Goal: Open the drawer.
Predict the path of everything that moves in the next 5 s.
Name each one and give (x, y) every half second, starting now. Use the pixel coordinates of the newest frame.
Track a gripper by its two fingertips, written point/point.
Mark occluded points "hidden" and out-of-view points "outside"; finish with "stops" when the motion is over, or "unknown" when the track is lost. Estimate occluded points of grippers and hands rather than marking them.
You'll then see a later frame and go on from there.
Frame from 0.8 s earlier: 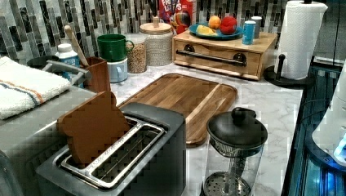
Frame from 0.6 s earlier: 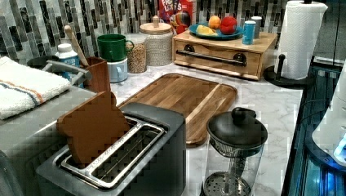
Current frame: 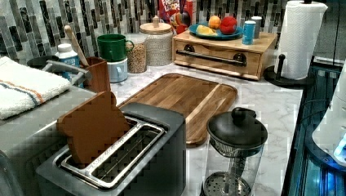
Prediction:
black robot gripper: (155, 17)/(180, 12) (160, 30)/(182, 24) (174, 36)/(190, 28) (189, 42)/(199, 31) (191, 39)/(201, 30) (193, 53)/(204, 41) (195, 60)/(204, 49) (196, 67)/(206, 54) (197, 70)/(208, 57) (196, 69)/(209, 59) (189, 74)/(203, 64)

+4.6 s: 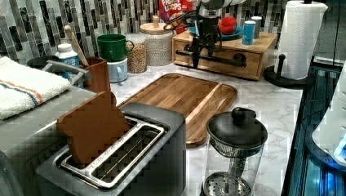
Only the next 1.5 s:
wooden drawer with black handle: (222, 53) (216, 58) (210, 64) (204, 69)
black robot gripper: (195, 69)/(209, 59) (187, 75)/(202, 65) (179, 82)/(194, 72) (171, 89)/(187, 78)

